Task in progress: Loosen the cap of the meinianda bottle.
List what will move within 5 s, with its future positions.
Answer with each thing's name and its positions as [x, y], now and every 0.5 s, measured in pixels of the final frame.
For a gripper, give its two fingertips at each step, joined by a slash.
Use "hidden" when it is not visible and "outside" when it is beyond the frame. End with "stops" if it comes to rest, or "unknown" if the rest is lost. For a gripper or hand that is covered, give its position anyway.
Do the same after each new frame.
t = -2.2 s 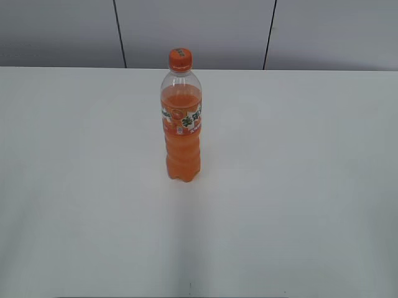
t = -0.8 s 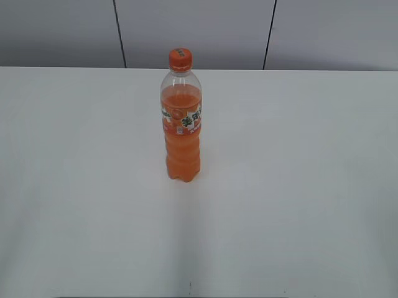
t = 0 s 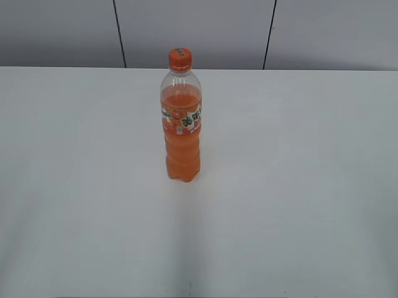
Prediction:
robot's left gripper: outside outside outside outside outside outside outside/[1, 52] outside/[18, 66] outside/[21, 78] outside/[30, 81] [55, 113]/[76, 122]

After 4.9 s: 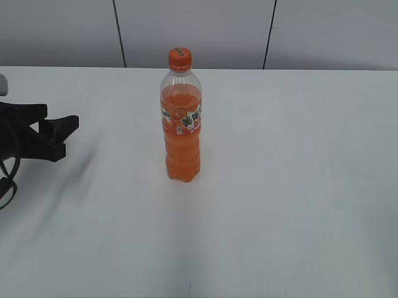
orange soda bottle with orange cap: [182, 120] [182, 120] [182, 120] [182, 120] [181, 120] [180, 118] [190, 126] [202, 136] [213, 139] [223, 141] [233, 142]
robot's left gripper: [50, 110]/[73, 118] [89, 131]/[102, 144] [131, 131]/[137, 149] [172, 134]/[178, 157] [189, 133]/[196, 155] [188, 139]/[194, 156] [191, 146]/[194, 162] [208, 158]/[211, 176] [221, 162]/[225, 180] [231, 166]/[236, 184] [234, 168]/[239, 187]

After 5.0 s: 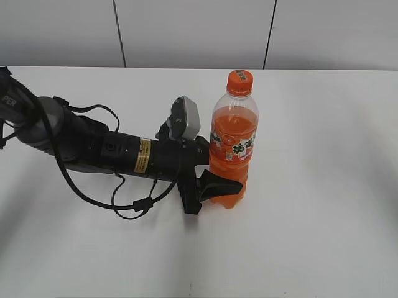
robot's right gripper: outside [284, 33]/[310, 19] [230, 65]/[257, 55] [227, 80]/[253, 70] [229, 82]/[249, 75] [231, 83]/[248, 76] [229, 83]/[243, 75] [242, 87]/[238, 71] [246, 87]/[236, 71] [248, 91]/[237, 63] [230, 66]/[252, 42]

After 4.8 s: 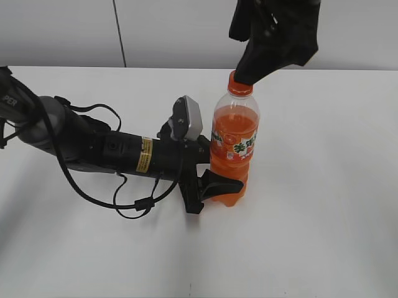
robot's right gripper: [244, 77]/[236, 40] [240, 52]/[280, 45] [230, 67]/[269, 62] [229, 81]/[258, 77] [232, 82]/[250, 78] [242, 88]/[244, 72] [247, 90]/[244, 67] [246, 65]/[254, 29] [232, 43]/[276, 40] [224, 67]/[263, 64] [224, 81]/[257, 77]

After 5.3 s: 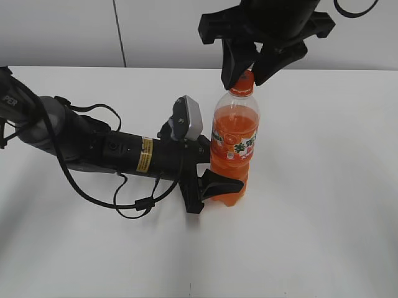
robot's right gripper: [227, 83]/[253, 80] [234, 86]/[247, 77] [245, 89]/[242, 73] [252, 91]/[247, 58] [250, 47]/[279, 24] [235, 46]/[274, 46] [224, 74]/[260, 73] [233, 80]/[253, 78] [240, 85]/[246, 72] [248, 85]/[244, 69] [243, 88]/[240, 58]

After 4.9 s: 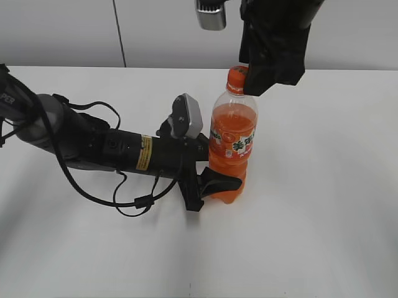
robot's right gripper: [251, 90]/[246, 63] [226, 29]/[249, 7] [230, 54]/[269, 53] [227, 74]/[265, 73] [228, 67]/[260, 65] [228, 67]/[258, 64] [226, 75]/[256, 71] [229, 83]/[248, 80] [236, 91]/[245, 79] [245, 90]/[241, 72] [244, 87]/[240, 70]

